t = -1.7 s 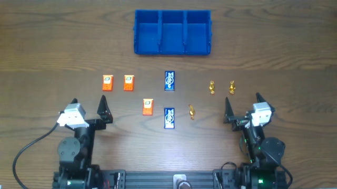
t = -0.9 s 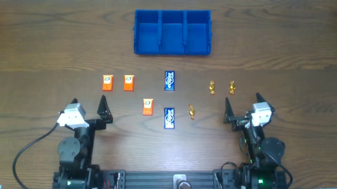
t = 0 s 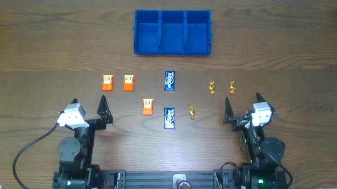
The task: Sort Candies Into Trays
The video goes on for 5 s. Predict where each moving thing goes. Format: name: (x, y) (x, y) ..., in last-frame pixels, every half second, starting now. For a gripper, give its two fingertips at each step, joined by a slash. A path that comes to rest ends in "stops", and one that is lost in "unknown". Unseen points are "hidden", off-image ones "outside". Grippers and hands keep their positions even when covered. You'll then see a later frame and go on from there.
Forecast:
orange Tic Tac box: (107, 83) (107, 83) (107, 83) (107, 83) (108, 83) (108, 84) hidden hidden hidden (147, 41) (147, 41)
robot's left gripper: (79, 95)/(106, 95) (79, 95)/(106, 95) (79, 59)/(108, 59) (100, 76)/(123, 77) (100, 79)/(119, 80) (104, 80)/(116, 80) (110, 68)/(118, 68) (147, 9)/(156, 10) (140, 19)/(158, 20) (118, 61)/(141, 61) (122, 81)/(141, 81)

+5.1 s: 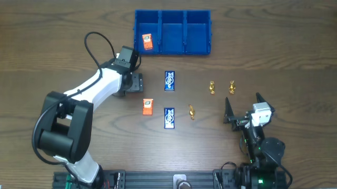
orange Tic Tac box: (148, 107) (148, 107) (148, 107) (148, 107) (148, 107) hidden hidden hidden hidden (150, 40) (150, 40)
robot's left gripper: (122, 81)/(141, 81) (130, 81)/(137, 81) (147, 24)/(157, 24) (146, 24)/(154, 24) (140, 29)/(168, 32) (142, 103)/(164, 103) (146, 106)/(159, 106) (152, 64)/(161, 63) (141, 24)/(149, 24) (135, 24)/(160, 23) (56, 68)/(93, 70)

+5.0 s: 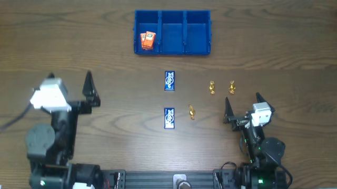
blue Eclipse gum pack: (169, 118) (169, 118) (169, 118) (169, 118) (169, 118) (169, 118) (168, 104) hidden hidden (172, 41) (172, 41)
robot's left gripper: (56, 68)/(93, 70) (77, 94)/(106, 96) stops
robot's right gripper: (228, 98)/(256, 93) (228, 98)/(256, 93) (228, 98)/(256, 93) (209, 77)/(233, 69) (154, 116)/(178, 113) (159, 120)/(179, 120) (163, 103)/(171, 103) (168, 24)/(176, 24) (165, 28)/(186, 27) (163, 84)/(182, 85) (167, 83)/(175, 84)

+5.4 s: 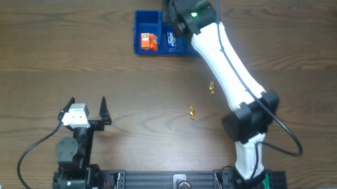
gold-wrapped candy: (192, 112) (192, 112) (192, 112) hidden hidden hidden hidden (201, 29) stops
robot's right gripper: (173, 5)/(182, 5) (165, 23)/(180, 22) (175, 54)/(201, 52) (183, 111)/(202, 111) (189, 112)/(196, 112) (195, 49)/(200, 49) (195, 27)/(203, 27) (207, 52)/(224, 52) (204, 87)/(218, 88) (209, 86)/(214, 87) (203, 39)/(207, 39)

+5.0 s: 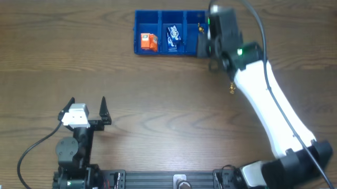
gold-wrapped candy: (232, 87) (232, 87) (232, 87) (232, 87) (232, 87) hidden hidden hidden hidden (199, 36) (199, 36)
robot's right gripper: (203, 39)/(207, 39) (201, 27)/(204, 27) (196, 31)/(214, 31) (229, 78)/(245, 80) (226, 84)/(239, 86) (229, 86)/(235, 87) (216, 75)/(219, 75) (194, 23)/(197, 23) (191, 26)/(216, 25) (239, 86)/(268, 87) (225, 99)/(252, 94)

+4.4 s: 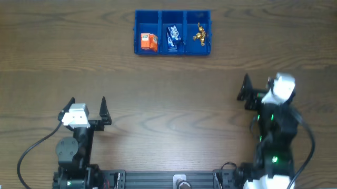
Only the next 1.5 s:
robot's right gripper: (246, 73)/(276, 77) (225, 99)/(252, 94) (221, 100)/(249, 93) (221, 100)/(249, 93)

